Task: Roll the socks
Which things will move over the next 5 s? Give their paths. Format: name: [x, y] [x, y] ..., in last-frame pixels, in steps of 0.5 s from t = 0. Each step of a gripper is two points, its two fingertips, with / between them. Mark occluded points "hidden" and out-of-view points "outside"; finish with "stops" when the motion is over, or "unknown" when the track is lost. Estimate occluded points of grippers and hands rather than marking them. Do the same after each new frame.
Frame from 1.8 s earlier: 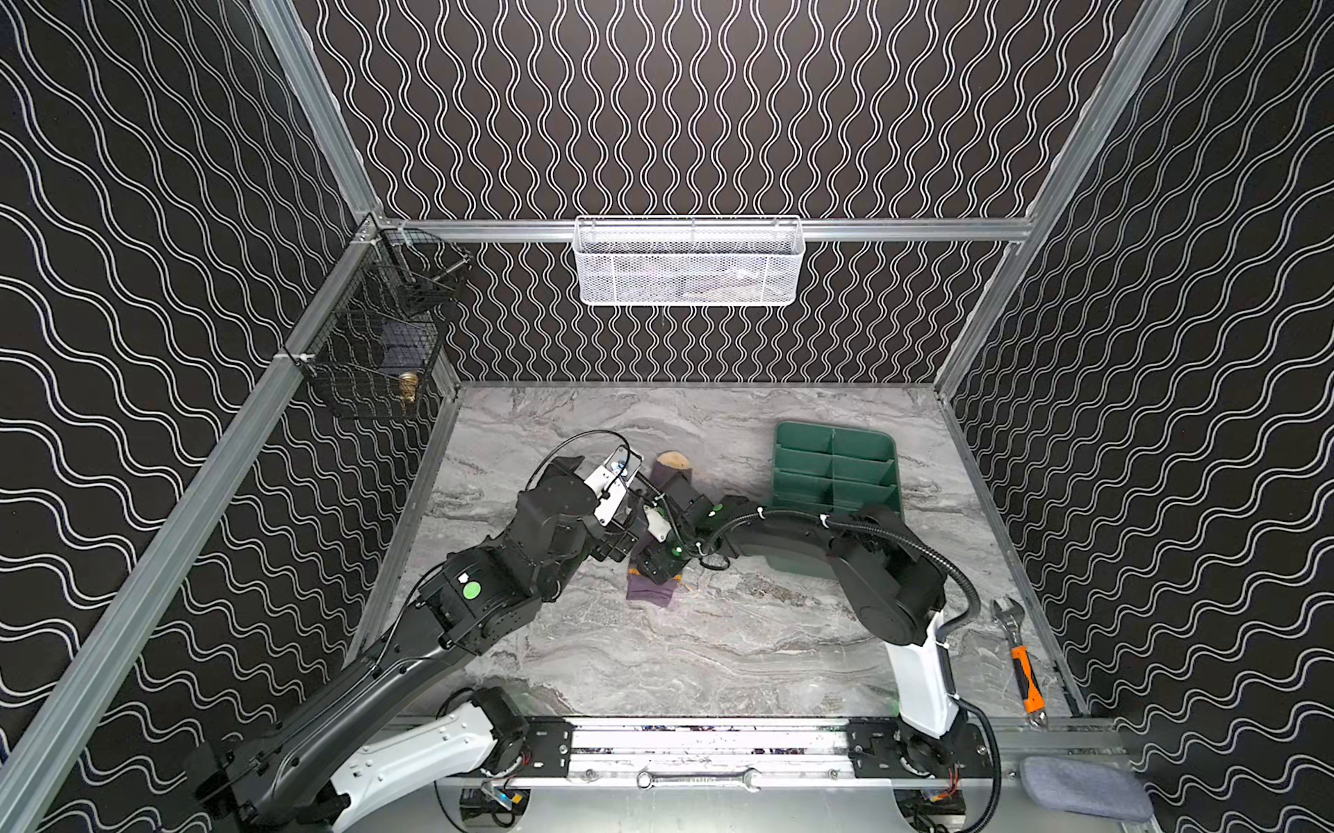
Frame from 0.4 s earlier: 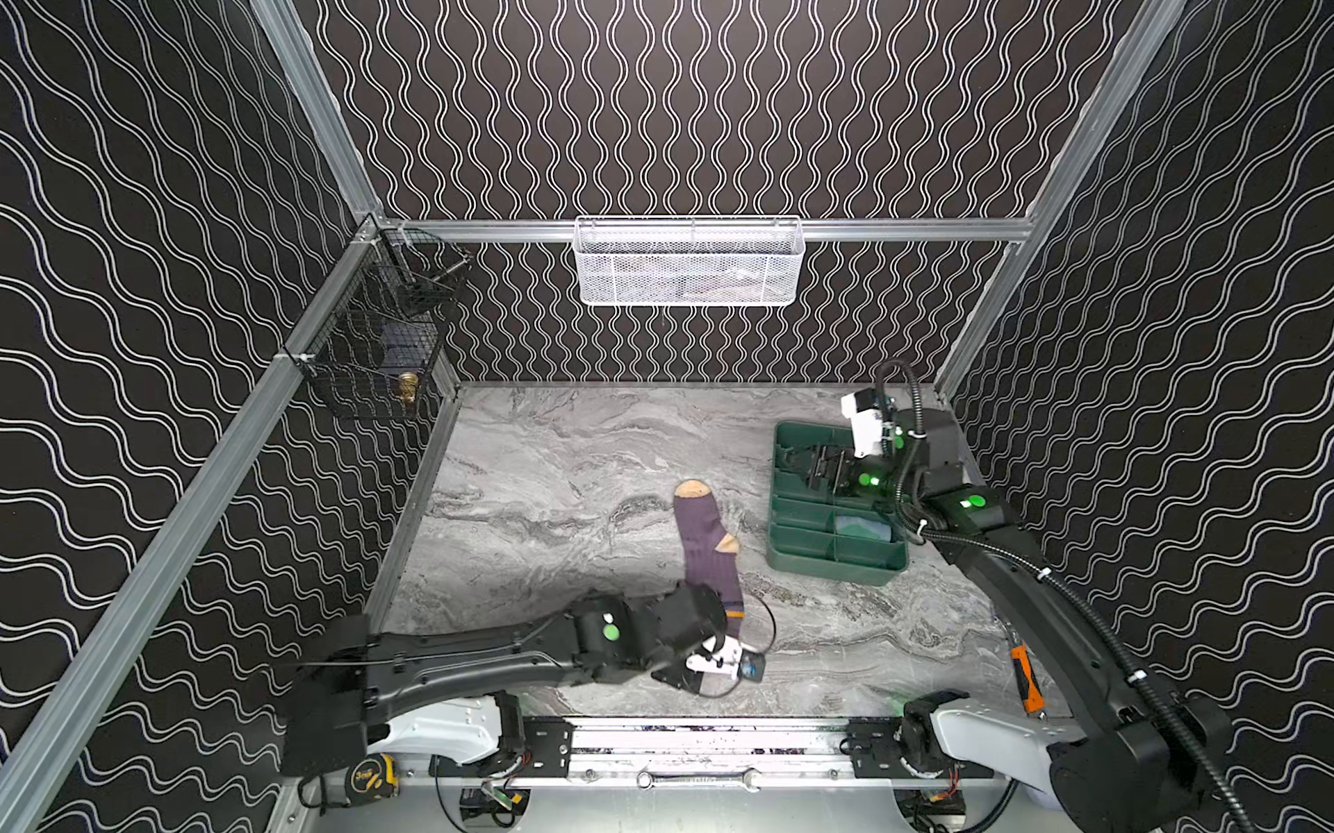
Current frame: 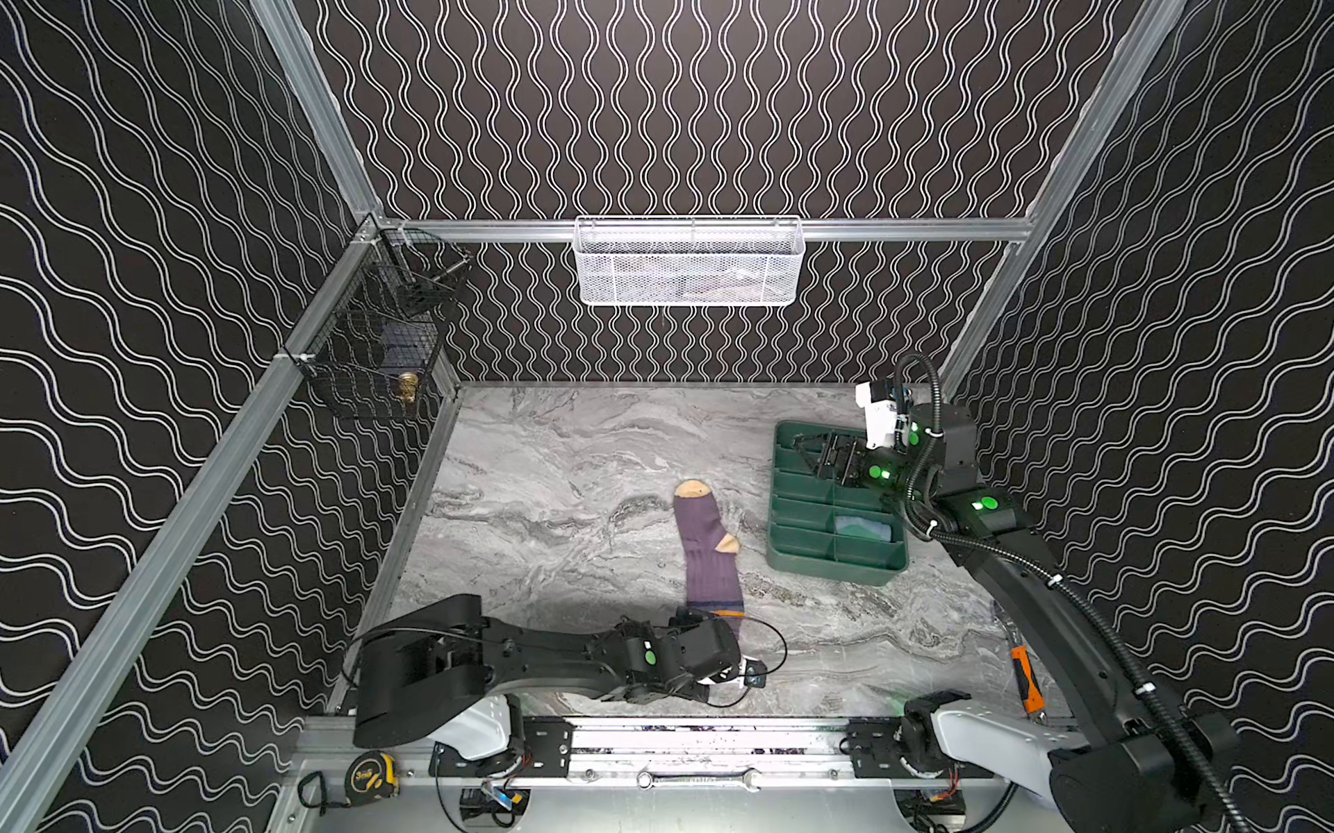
robot's left gripper: [712, 620]/[707, 669] [715, 620]/[717, 640] [711, 623]/[712, 627] [706, 620]/[706, 622] [706, 622]/[707, 623] [707, 624]/[708, 625] [698, 612]/[708, 623] [617, 526]/[647, 550] [594, 478]/[628, 508] [658, 522]/[670, 570] [692, 587]/[691, 630]
robot's right gripper: [796, 442]/[831, 442] [801, 445]/[838, 443] [815, 445]/[853, 435] [759, 592]/[771, 557] [738, 642]/[734, 604] [719, 622]/[717, 600] [716, 625]/[716, 623] [716, 641]/[716, 639] [710, 620]/[710, 618] [712, 610]/[712, 609] [712, 607]/[713, 606]

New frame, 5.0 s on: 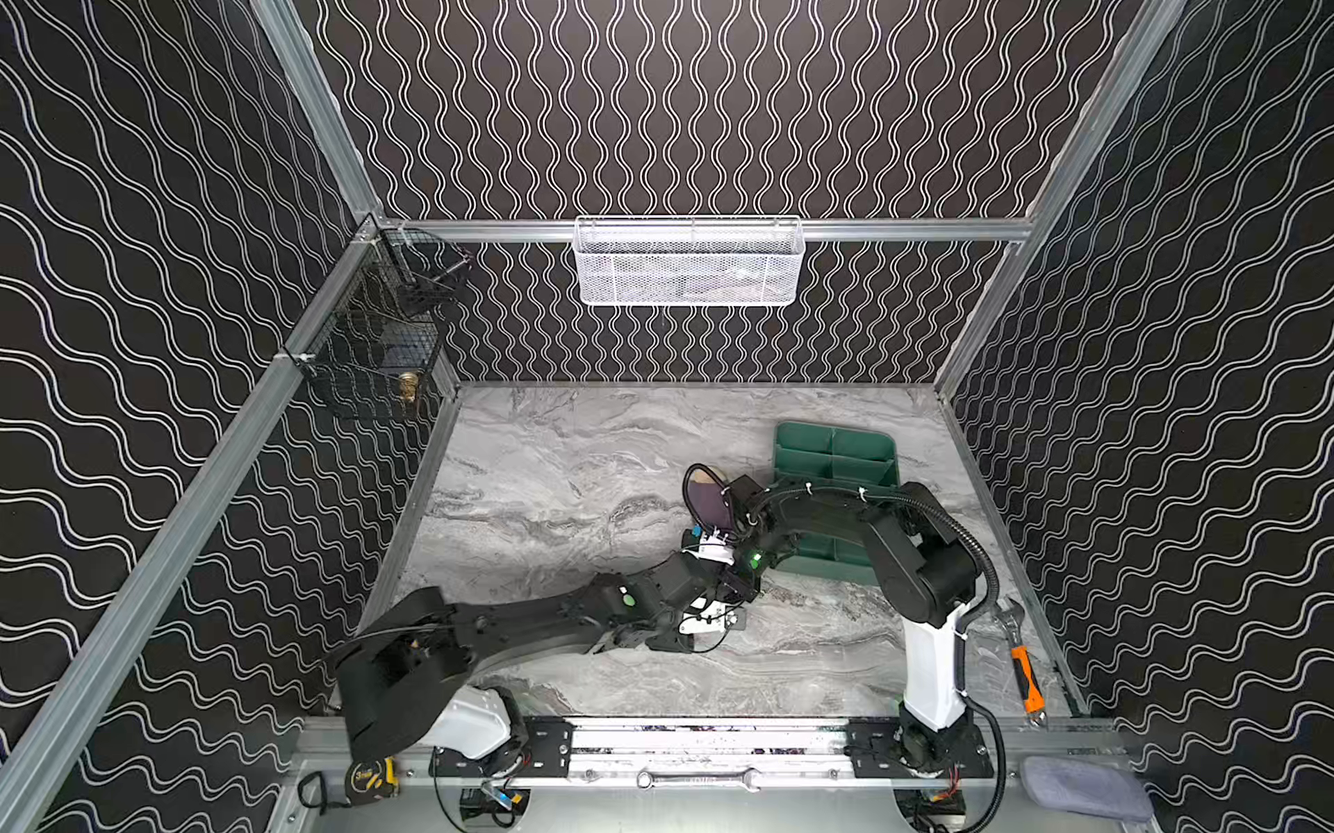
purple sock: [711, 546] [715, 539] [715, 537] [690, 532] [667, 516] [664, 517] [670, 530] [671, 534] [672, 540] [675, 552] [678, 561]
robot's left gripper: [692, 587]/[691, 630] [699, 585]/[702, 617] [708, 598]/[708, 605] [696, 594]/[696, 595] [664, 580]/[665, 581] [676, 579]/[676, 580] [690, 597]/[690, 597] [690, 601]/[691, 601] [689, 604]/[690, 604] [663, 548]/[680, 562] [564, 443]/[602, 471]
robot's right gripper: [712, 607]/[713, 606] [713, 601]/[713, 600] [715, 598]/[715, 597] [708, 584]/[709, 578] [736, 541]/[741, 522] [778, 514]/[793, 489] [723, 603]/[719, 574] [707, 611]/[699, 588] [698, 589]/[697, 588] [705, 619]/[705, 618] [717, 630]/[716, 628]

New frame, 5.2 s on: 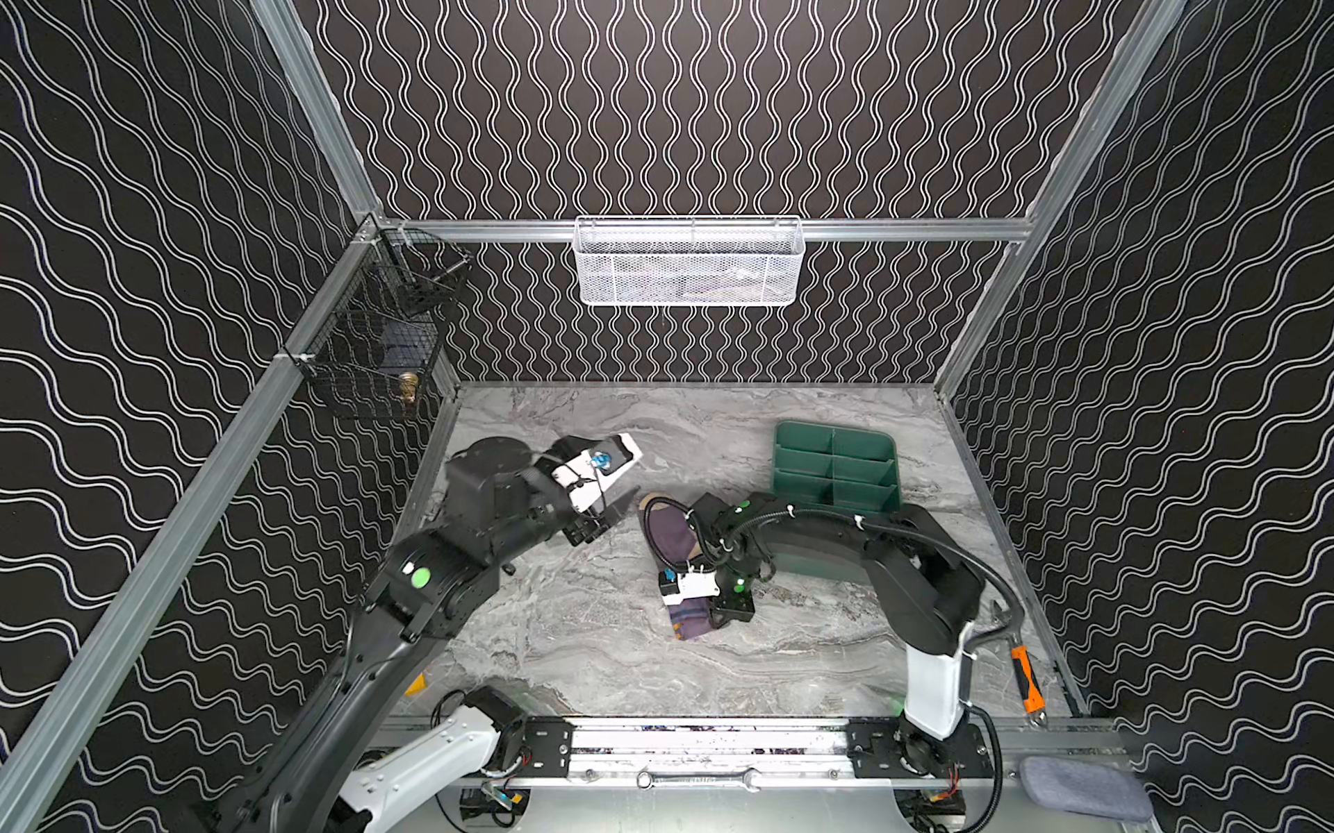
robot's left gripper: [612, 448]/[640, 490] [707, 613]/[703, 664] [682, 608]/[682, 649] [688, 628]/[688, 642] [683, 627]/[683, 629] [690, 622]/[691, 625] [692, 623]/[693, 625] [692, 623]/[693, 624] [692, 623]/[693, 624] [682, 609]/[689, 616] [652, 546]/[667, 558]
robot's right gripper: [713, 624]/[713, 623] [704, 633]/[704, 631] [704, 634]/[704, 633] [703, 634]/[703, 633] [707, 606]/[706, 590] [786, 470]/[818, 443] [789, 494]/[826, 465] [745, 646]/[740, 602] [704, 618]/[701, 587] [700, 614]/[700, 612] [709, 633]/[709, 630]

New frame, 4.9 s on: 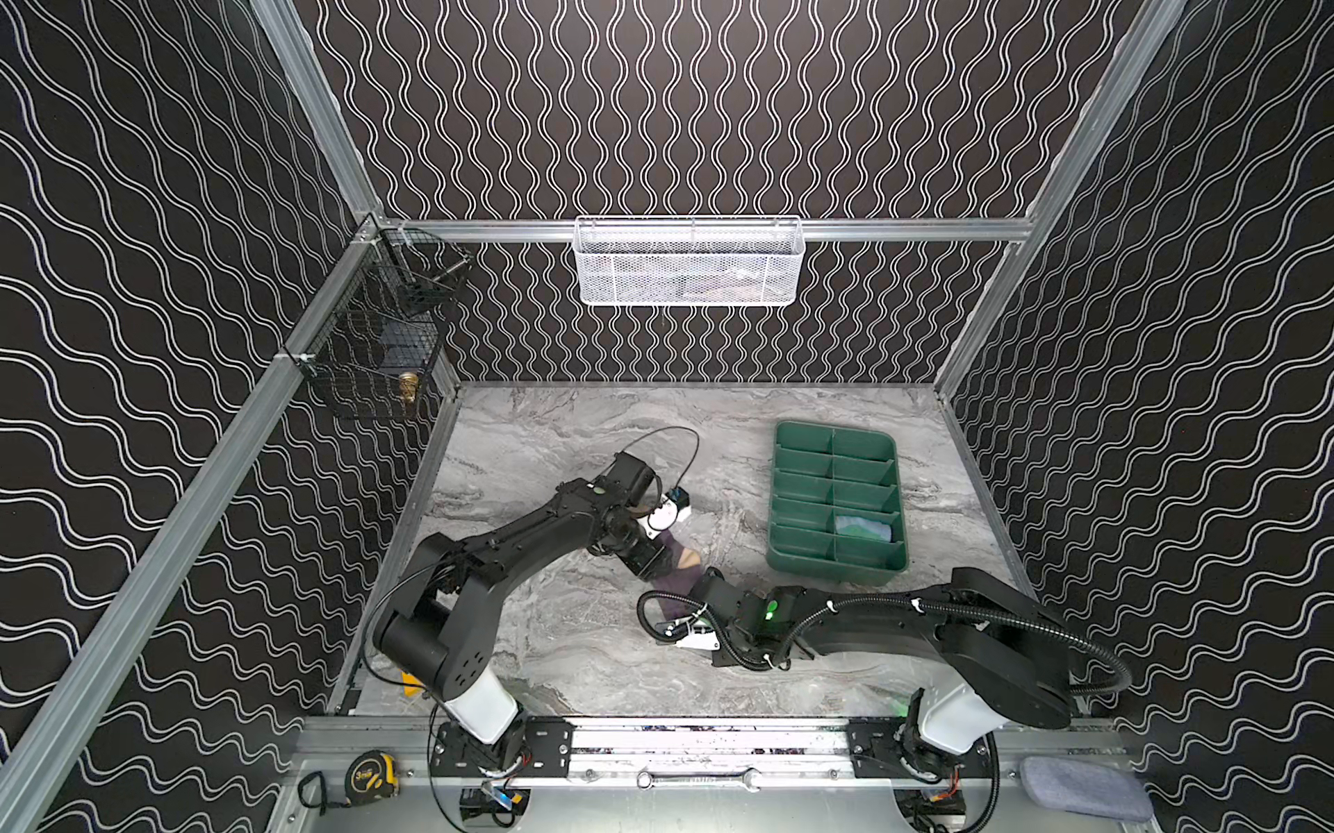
purple sock: [671, 566] [678, 570] [686, 574] [691, 578] [693, 580] [694, 581] [694, 581] [694, 579] [699, 573] stops
robot's left gripper: [654, 553]/[670, 569] [670, 534]/[684, 544] [698, 531]/[710, 543] [698, 459]/[715, 480] [682, 498]/[693, 543] [687, 620]/[681, 660] [687, 626]/[684, 660] [687, 630]/[687, 630] [702, 630]/[702, 632] [699, 631]/[699, 633] [688, 629]/[688, 631]
robot's right gripper: [709, 631]/[709, 628] [704, 638]/[704, 635] [704, 639]/[704, 637] [713, 647]/[713, 645] [712, 647]/[713, 646] [712, 647]/[713, 646] [712, 647]/[713, 646] [712, 648]/[713, 646] [715, 615]/[722, 591] [768, 512]/[791, 490] [793, 572]/[806, 544]

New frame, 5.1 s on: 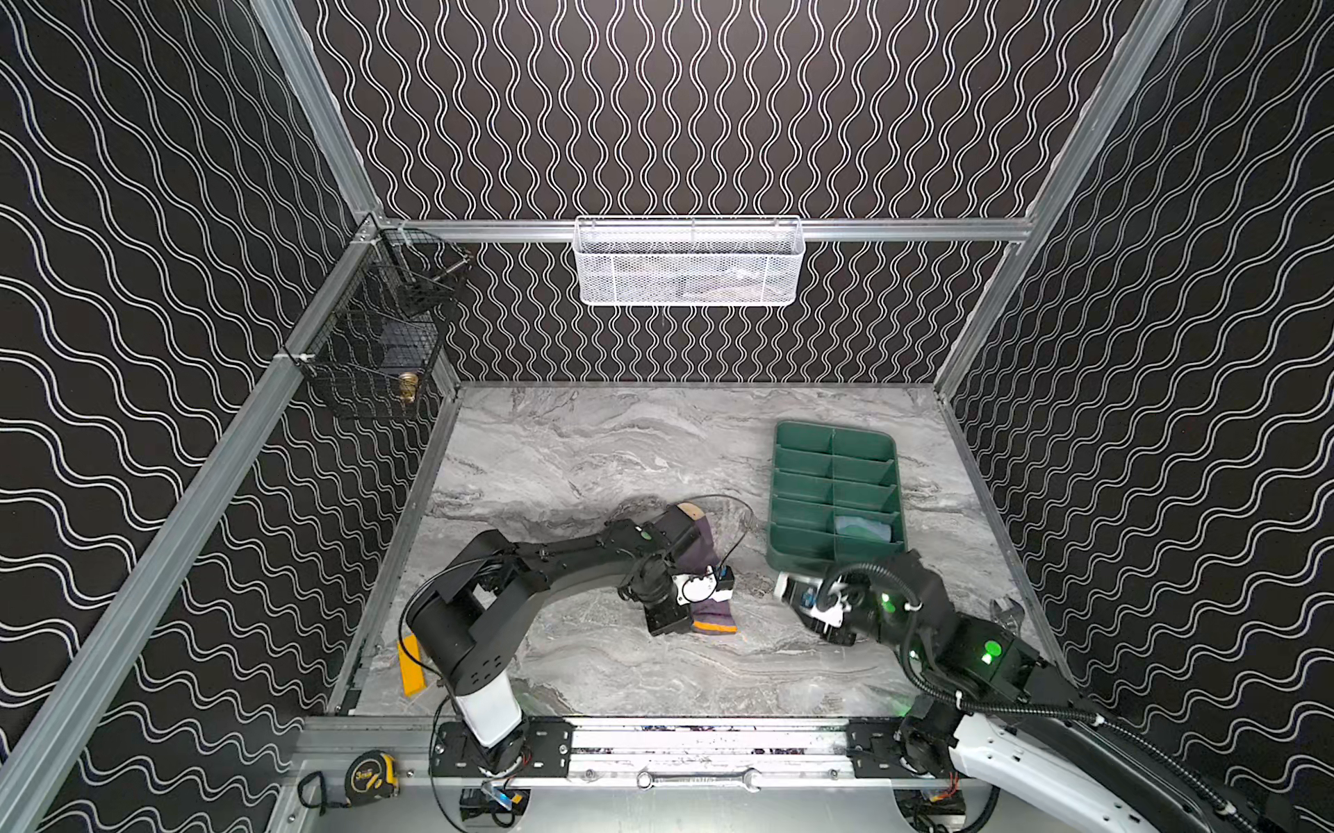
robot's left gripper: [687, 627]/[687, 629] [687, 626]/[687, 627] [685, 626]/[686, 628] [667, 576]/[679, 594] [677, 531]/[688, 541] [685, 528]/[694, 536] [686, 496]/[703, 513] [646, 405]/[678, 440] [697, 568]/[696, 621] [696, 612]/[689, 660] [697, 615]/[696, 637]
robot's right gripper: [785, 598]/[792, 567] [729, 648]/[721, 622] [709, 621]/[709, 621] [718, 637]/[718, 635] [718, 652]/[717, 650] [707, 644]/[706, 643] [711, 645]/[711, 643] [713, 644]/[712, 643] [707, 628]/[707, 627] stops

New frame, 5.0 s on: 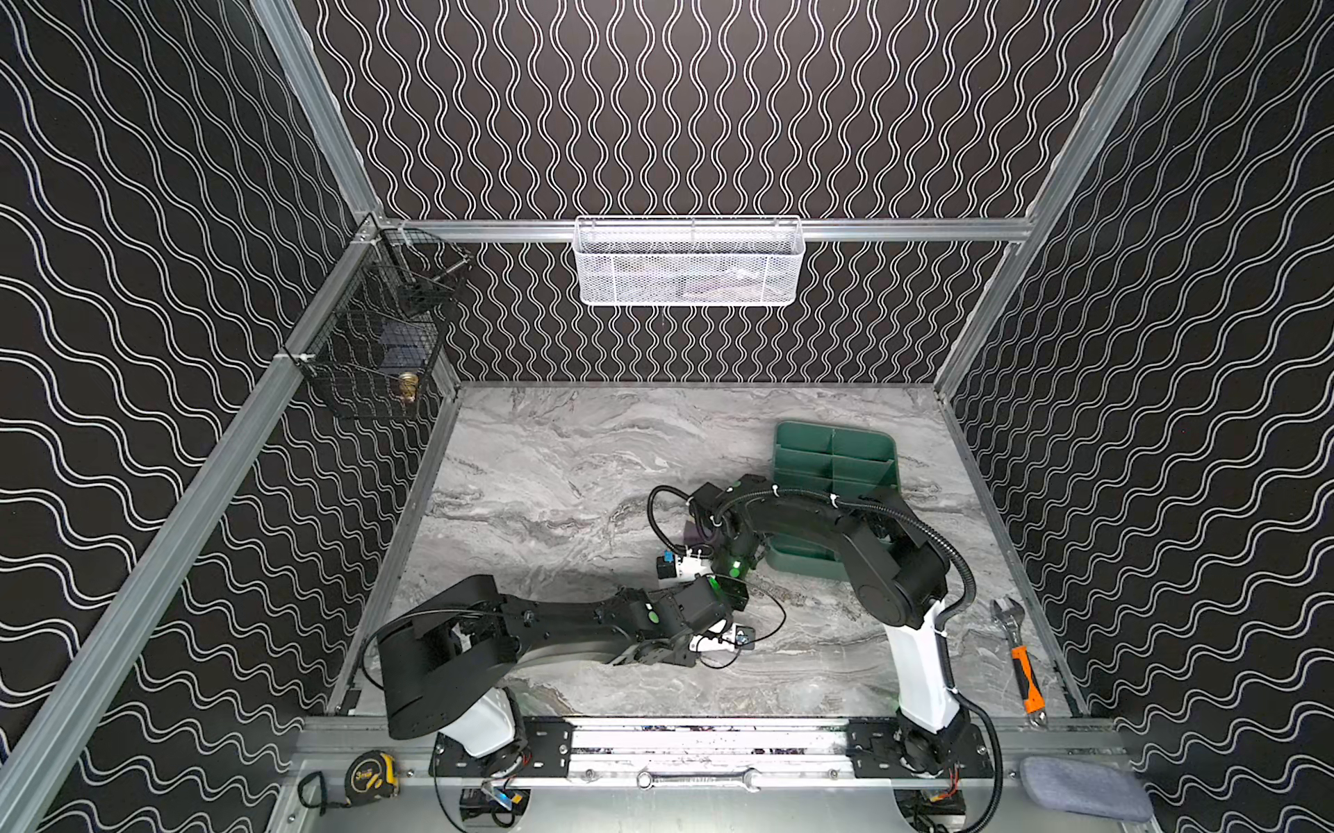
robot's left gripper: [697, 615]/[696, 637] [696, 624]/[696, 628] [705, 627]/[705, 630] [710, 616]/[711, 619] [708, 613]/[709, 614] [702, 620]/[704, 621] [701, 619]/[702, 620] [675, 587]/[687, 602] [635, 492]/[651, 517] [691, 574]/[693, 613] [708, 621]/[706, 658]
robot's right gripper: [705, 625]/[705, 624] [707, 625]/[706, 623] [719, 607]/[715, 576] [773, 533]/[788, 501] [747, 621]/[743, 588] [729, 607]/[722, 578] [724, 613]/[720, 599] [720, 623]/[719, 619] [727, 636]/[726, 632] stops

